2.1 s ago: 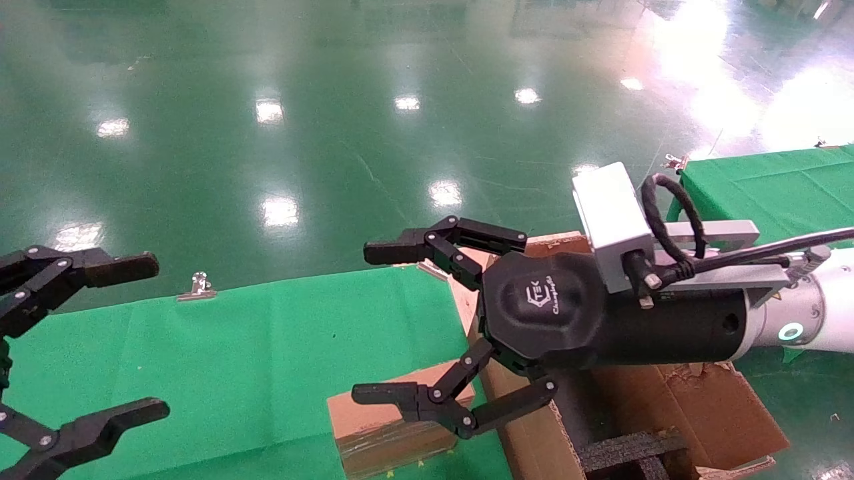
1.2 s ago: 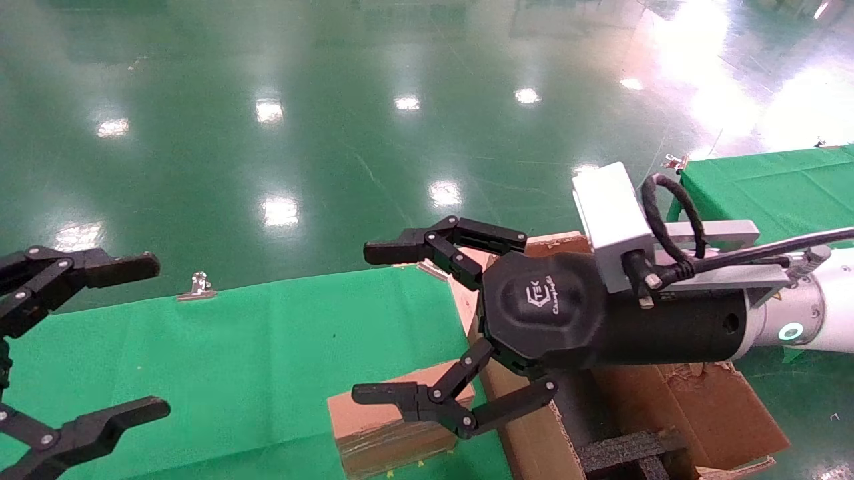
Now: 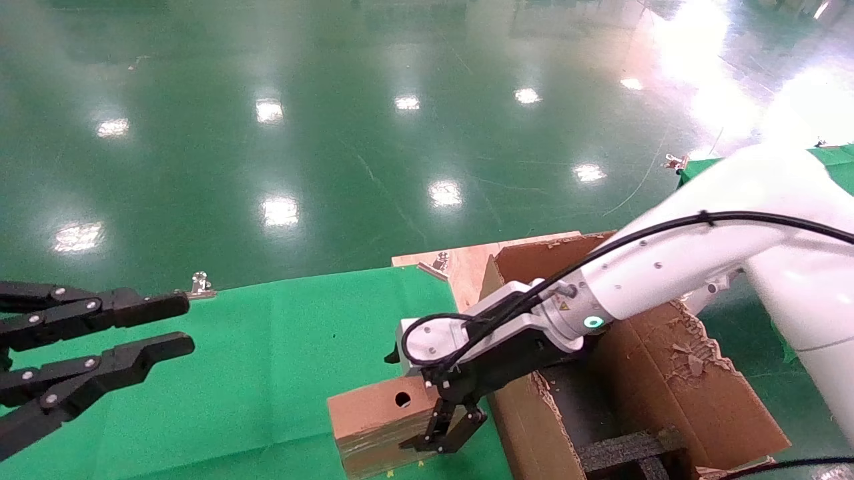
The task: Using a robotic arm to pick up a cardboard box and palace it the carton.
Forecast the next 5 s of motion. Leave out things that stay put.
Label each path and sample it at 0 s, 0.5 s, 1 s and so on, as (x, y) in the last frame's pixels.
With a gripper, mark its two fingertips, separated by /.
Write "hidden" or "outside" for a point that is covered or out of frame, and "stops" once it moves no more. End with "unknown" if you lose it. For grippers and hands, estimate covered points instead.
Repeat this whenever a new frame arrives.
small cardboard box: (399, 421) (399, 421) (399, 421) (399, 419) (397, 392) (399, 300) (430, 244) (557, 252) (651, 268) (669, 275) (680, 304)
robot's left gripper: (59, 410)/(54, 357) (63, 388)/(61, 375) (62, 390)/(61, 373) (58, 414)/(52, 354) (40, 450)/(32, 333) (26, 470)/(18, 326) stops
robot's right gripper: (393, 447)/(378, 379) (404, 434)/(383, 372) (405, 439)/(384, 380) (399, 431)/(383, 387) (392, 412)/(385, 392) (399, 316)/(394, 304) (428, 256)/(424, 243) (545, 243)/(542, 231) (657, 279)/(656, 268) (653, 275)/(654, 265) (657, 284)/(662, 279)

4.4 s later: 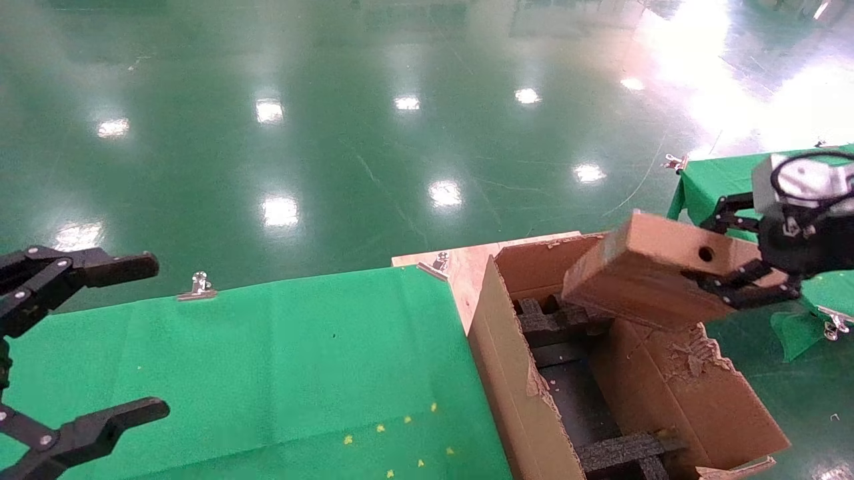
small cardboard box: (667, 271) (678, 300) (690, 329) (689, 349) (670, 359) (653, 366) (642, 371) (635, 375) stops
robot's right gripper: (657, 276)/(657, 265) (653, 281)/(658, 275) (676, 317)/(682, 314) (672, 337)/(679, 334) (653, 346)/(660, 343) (634, 354)/(641, 352) (619, 365)/(625, 363) (610, 374)/(615, 372) (604, 376)/(610, 373) (601, 372)/(615, 367) (596, 352)/(624, 341)

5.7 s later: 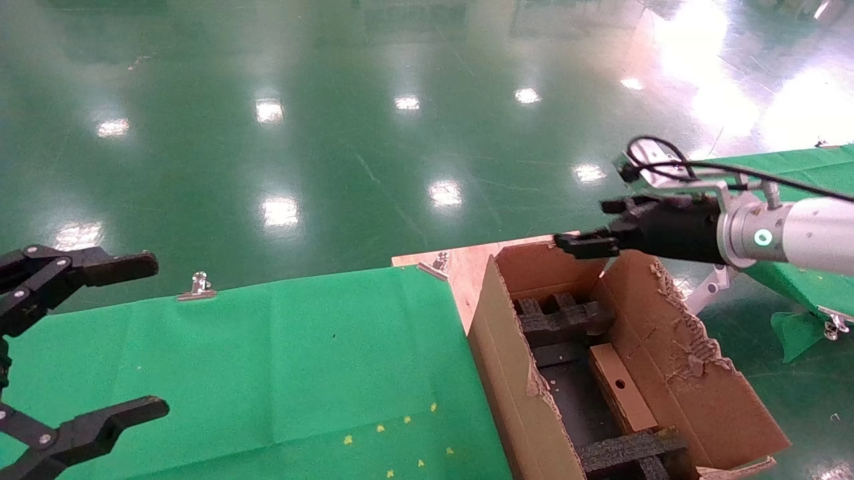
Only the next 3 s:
robot's right gripper: (547, 256)/(582, 233) (491, 235)/(523, 203) (464, 245)/(494, 209) (409, 274)/(433, 225) (366, 312)/(384, 245) (349, 359)/(359, 267) (358, 396)/(361, 284)

